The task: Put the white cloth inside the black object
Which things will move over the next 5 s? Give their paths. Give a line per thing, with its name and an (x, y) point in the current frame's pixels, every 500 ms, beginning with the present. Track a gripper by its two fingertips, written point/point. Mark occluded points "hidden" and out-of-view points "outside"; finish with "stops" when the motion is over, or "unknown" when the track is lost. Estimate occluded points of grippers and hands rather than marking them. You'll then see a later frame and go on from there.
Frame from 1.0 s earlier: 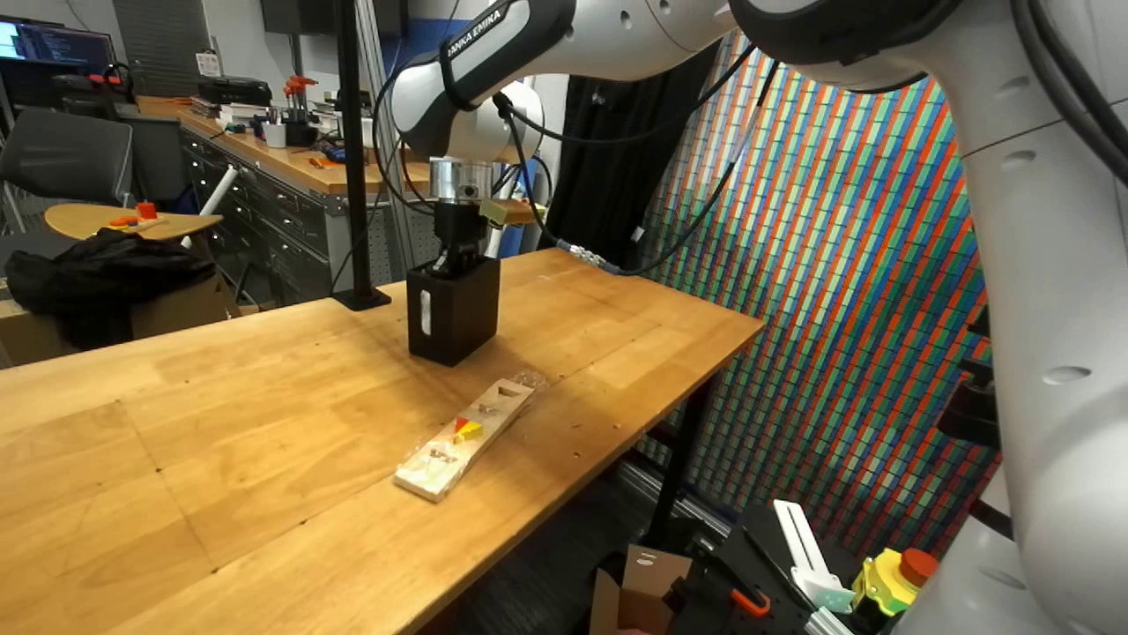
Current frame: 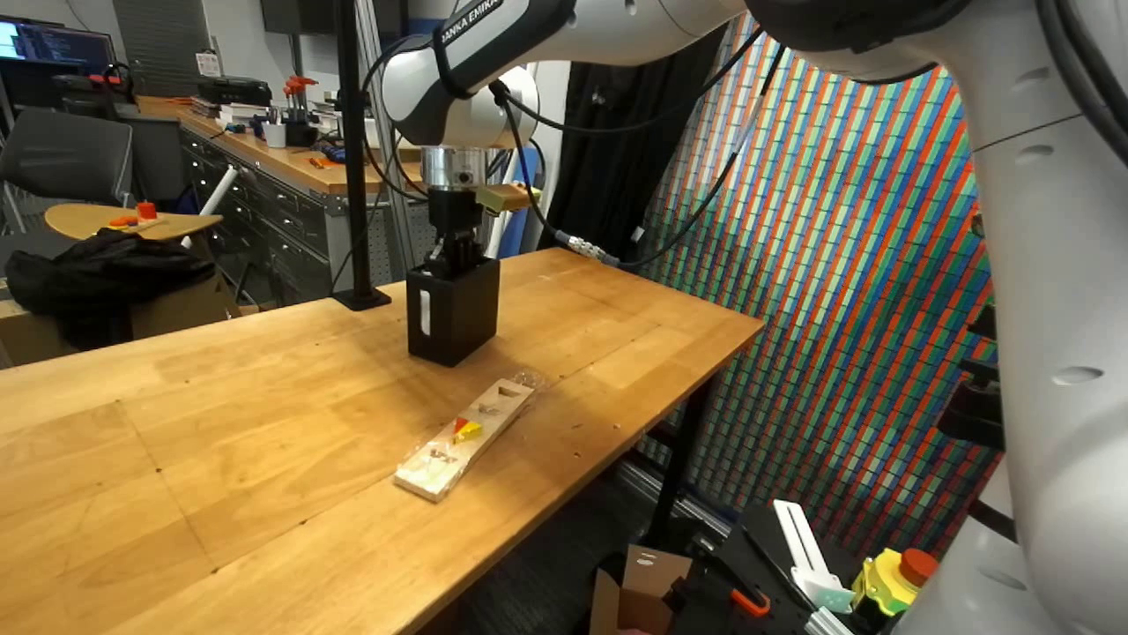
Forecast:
gripper: (459, 308)/(459, 308) (452, 264)/(451, 264) (450, 260)/(449, 260) (440, 261)/(440, 261) (430, 266)/(429, 266) (429, 272)/(429, 273) (435, 277)/(435, 277) (438, 286)/(438, 286) (443, 293)/(443, 293) (450, 297)/(450, 297) (448, 306)/(448, 306)

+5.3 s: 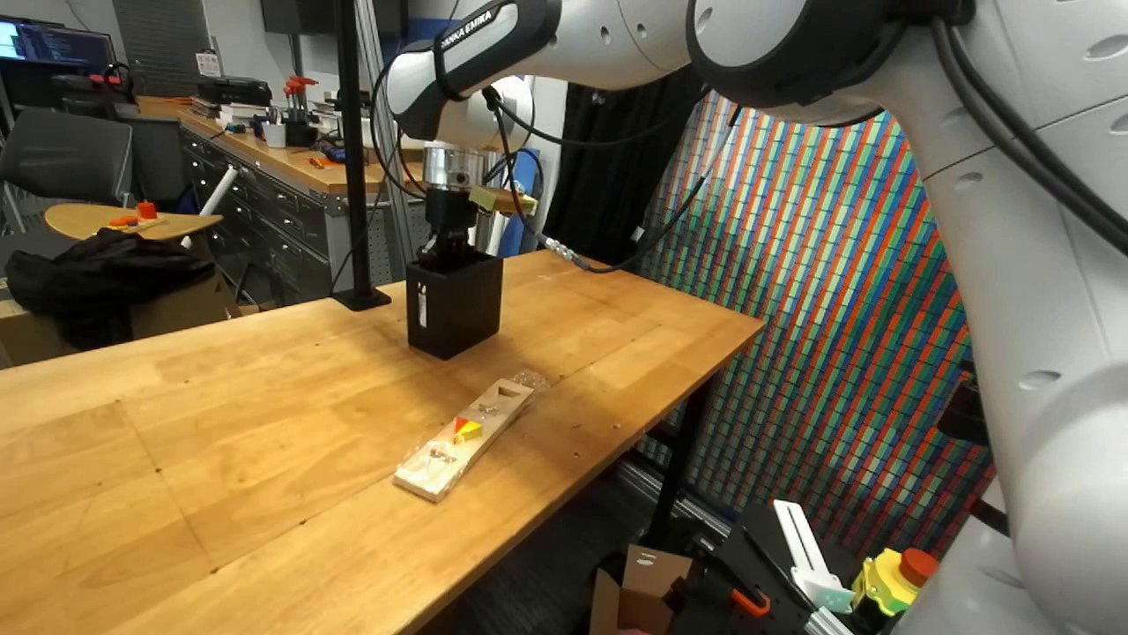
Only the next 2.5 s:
gripper: (448, 306)/(448, 306) (445, 302)/(444, 302) (451, 266)/(451, 266) (462, 221)/(462, 221) (464, 210)/(463, 211) (464, 211)/(463, 212)

